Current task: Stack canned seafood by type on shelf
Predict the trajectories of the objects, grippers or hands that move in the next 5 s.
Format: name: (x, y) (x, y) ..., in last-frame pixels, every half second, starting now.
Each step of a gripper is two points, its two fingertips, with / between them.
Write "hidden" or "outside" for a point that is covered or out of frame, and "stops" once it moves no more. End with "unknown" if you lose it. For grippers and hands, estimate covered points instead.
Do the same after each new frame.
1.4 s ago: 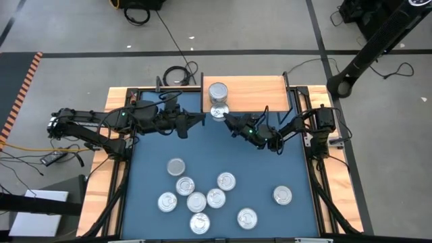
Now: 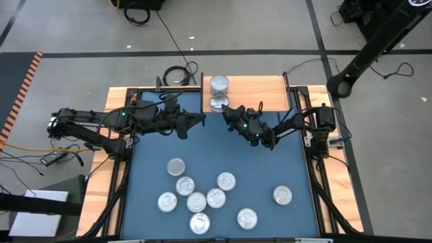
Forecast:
robot's left gripper: (205, 116)/(205, 116) (206, 119)/(206, 119) (206, 120)/(206, 120) (206, 121)/(206, 121) (205, 129)/(205, 129) (215, 129)/(215, 129) (216, 125)/(216, 125) (217, 117)/(217, 117) stops

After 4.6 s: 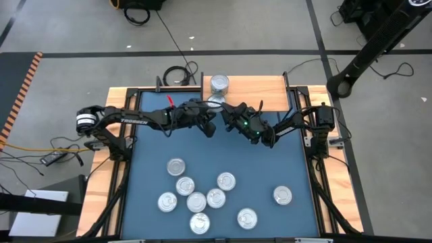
robot's left gripper: (216, 114)/(216, 114) (218, 117)/(218, 117) (217, 109)/(217, 109) (217, 111)/(217, 111) (216, 111)/(216, 111) (215, 111)/(215, 111) (215, 111)/(215, 111) (213, 114)/(213, 114) (207, 119)/(207, 119) (197, 135)/(197, 135) (197, 157)/(197, 157)
robot's right gripper: (222, 103)/(220, 108) (222, 104)/(220, 109) (222, 104)/(220, 109) (222, 103)/(220, 108) (221, 104)/(220, 110) (219, 108)/(218, 113) (215, 106)/(214, 112) (207, 105)/(207, 111) (204, 119)/(204, 123) (236, 155)/(235, 155) (268, 192)/(268, 188)

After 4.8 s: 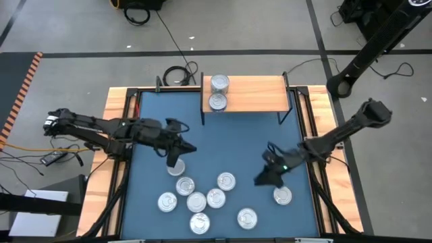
blue-labelled seafood can: (226, 181) (226, 181) (226, 181) (228, 173) (231, 165) (232, 161) stops
robot's left gripper: (196, 151)/(196, 151) (198, 162)/(198, 162) (197, 163)/(197, 163) (196, 169)/(196, 169) (198, 163)/(198, 163) (217, 155)/(217, 155) (226, 159)/(226, 159) (230, 159)/(230, 159) (227, 158)/(227, 158) (225, 159)/(225, 159) (223, 159)/(223, 159)
robot's right gripper: (256, 186)/(255, 182) (262, 196)/(263, 192) (234, 181)/(235, 180) (229, 182)/(229, 182) (232, 166)/(232, 166) (238, 154)/(238, 154) (250, 152)/(250, 152) (250, 158)/(250, 158) stops

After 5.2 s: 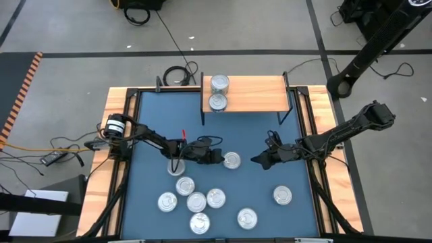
blue-labelled seafood can: (232, 161) (232, 160) (231, 157) (233, 149) (243, 145) (244, 145) (244, 146) (244, 147) (242, 149) (241, 152) (245, 151)
robot's left gripper: (223, 159)/(223, 159) (223, 159)/(223, 159) (221, 158)/(221, 158) (222, 159)/(222, 159) (226, 156)/(226, 156) (235, 142)/(235, 142) (239, 144)/(239, 144) (237, 147)/(237, 147) (235, 152)/(235, 152) (236, 153)/(236, 153) (238, 153)/(238, 153)
robot's right gripper: (251, 160)/(251, 160) (251, 160)/(251, 160) (251, 160)/(251, 160) (246, 154)/(247, 151) (244, 149)/(247, 144) (252, 145)/(255, 142) (255, 147)/(258, 144) (258, 147)/(261, 145) (255, 149)/(259, 146) (248, 150)/(251, 145) (251, 154)/(255, 148)

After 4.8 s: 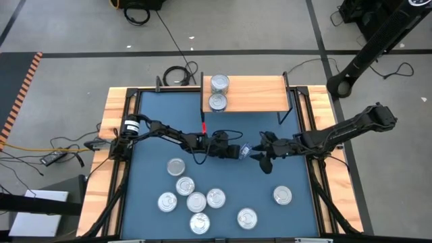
robot's left gripper: (236, 153)/(236, 153) (238, 154)/(238, 154) (242, 153)/(242, 153) (243, 155)/(243, 155) (243, 157)/(243, 157) (243, 157)/(243, 157) (244, 157)/(244, 157) (244, 156)/(244, 156) (244, 156)/(244, 156) (244, 162)/(244, 162) (225, 154)/(225, 154)
robot's right gripper: (250, 156)/(253, 149) (255, 153)/(255, 144) (255, 145)/(259, 139) (250, 146)/(256, 142) (249, 149)/(255, 144) (246, 152)/(252, 148) (246, 154)/(252, 150) (245, 153)/(251, 149) (252, 151)/(257, 148) (257, 153)/(262, 148) (252, 155)/(257, 149)

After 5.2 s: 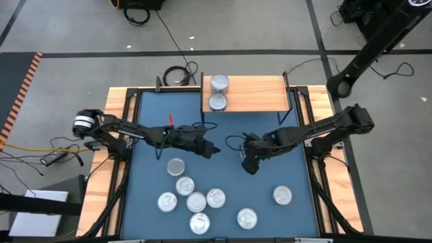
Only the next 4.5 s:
blue-labelled seafood can: (246, 153) (246, 151) (244, 151) (244, 151) (239, 136) (233, 110) (224, 99) (218, 98) stops
robot's left gripper: (220, 150)/(220, 150) (218, 149)/(218, 149) (218, 149)/(218, 149) (218, 149)/(218, 149) (219, 148)/(220, 148) (223, 145)/(223, 145) (217, 140)/(217, 140) (215, 138)/(215, 138) stops
robot's right gripper: (247, 160)/(253, 152) (240, 153)/(251, 146) (241, 158)/(251, 152) (244, 156)/(249, 153) (238, 147)/(243, 144) (235, 108)/(236, 111) (226, 100)/(227, 103) (219, 99)/(220, 102) stops

